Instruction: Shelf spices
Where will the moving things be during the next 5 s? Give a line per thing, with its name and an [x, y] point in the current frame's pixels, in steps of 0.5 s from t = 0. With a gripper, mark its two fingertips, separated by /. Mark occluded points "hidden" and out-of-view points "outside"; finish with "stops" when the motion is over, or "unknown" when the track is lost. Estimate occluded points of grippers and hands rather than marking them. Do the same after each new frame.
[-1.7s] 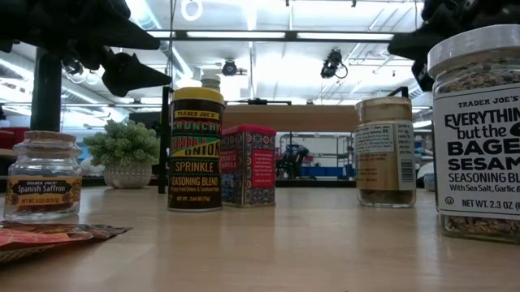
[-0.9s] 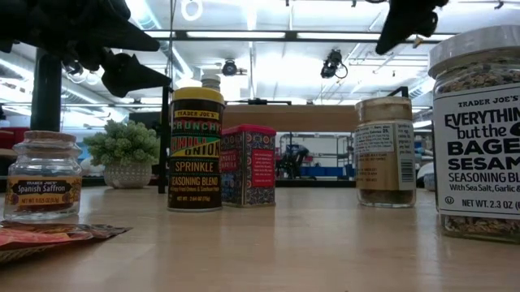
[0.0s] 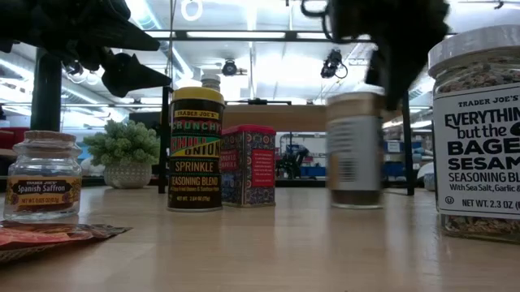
furikake seasoning jar: [355, 151] [325, 151] [310, 151] [309, 151] [307, 151] [305, 146] [304, 134] [310, 121] [322, 105] [334, 90] [344, 88]
robot's right gripper: [381, 108]/[381, 108] [369, 97]/[369, 97] [367, 94]/[364, 106] [367, 121]/[355, 141] [322, 121]/[315, 136] [298, 132]/[295, 145] [297, 128]/[293, 139] [299, 37]/[295, 60] [326, 41]/[327, 51] [331, 77]/[334, 84] [336, 84]/[339, 91]

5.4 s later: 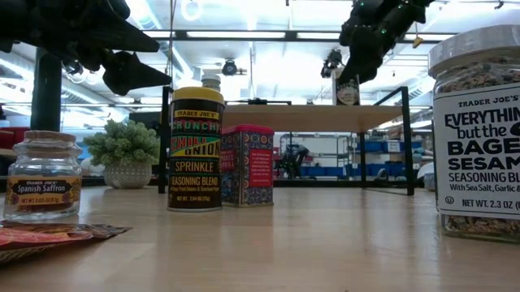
robot's right gripper: [338, 83]/[340, 91] [339, 83]/[341, 92] [339, 82]/[342, 93] [336, 81]/[338, 90] [339, 83]/[339, 91] [340, 84]/[338, 90] [340, 84]/[338, 90] [339, 83]/[339, 91] [339, 84]/[339, 91] [339, 83]/[338, 91] [332, 72]/[331, 79]

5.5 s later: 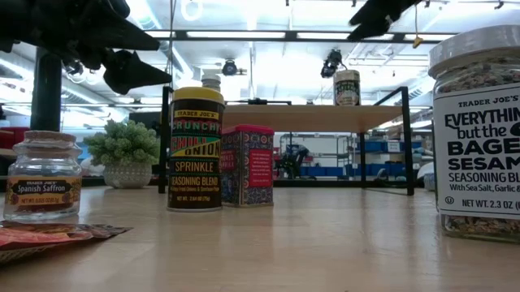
robot's left gripper: [171, 78]/[159, 46] [173, 72]/[161, 38] [175, 66]/[163, 28] stops
robot's right gripper: [350, 23]/[347, 39] [419, 20]/[419, 45] [426, 26]/[425, 49] [444, 17]/[438, 49] outside outside outside outside outside outside/[489, 207] [506, 202]/[446, 207]

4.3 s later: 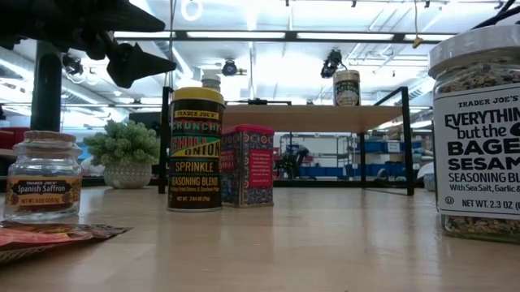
green spice jar: hidden [445, 149] [446, 149] [446, 148] [440, 148] [423, 114] [379, 45] [316, 44] [289, 89] stops
robot's right gripper: outside/[509, 194] [507, 209]/[450, 211] [482, 161]/[435, 192] [477, 148]/[428, 182] [438, 159]/[402, 177] [430, 161]/[407, 167] [357, 36]/[351, 47] [292, 64]/[294, 69] [279, 106]/[283, 109] [280, 97]/[286, 103] [284, 79]/[289, 86]

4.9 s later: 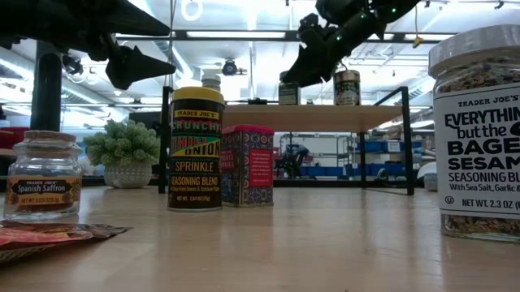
green spice jar: [289, 92] [288, 90] [294, 85] [305, 85] [310, 89] [308, 87] [307, 87] [307, 89] stops
robot's right gripper: [283, 82]/[289, 88] [283, 78]/[287, 83] [289, 71]/[293, 76] [300, 71]/[304, 76] [305, 77]/[309, 81] [302, 73]/[306, 77] [302, 73]/[306, 78] [302, 74]/[307, 79] [302, 74]/[307, 79] [303, 64]/[308, 69] [307, 49]/[310, 54]

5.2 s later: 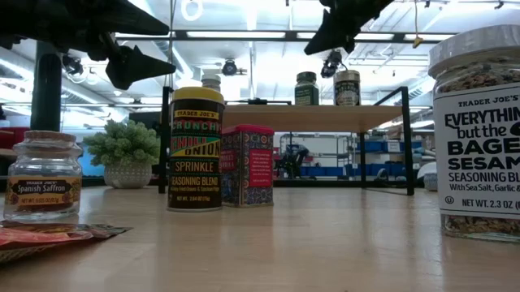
robot's right gripper: [305, 53]/[305, 54] [304, 80]/[304, 80] [315, 85]/[315, 85] [316, 80]/[316, 80] [318, 84]/[318, 84] [315, 84]/[315, 84] [319, 87]/[319, 87] [319, 73]/[319, 73] [365, 30]/[365, 30] [413, 62]/[413, 62] [423, 87]/[423, 87]

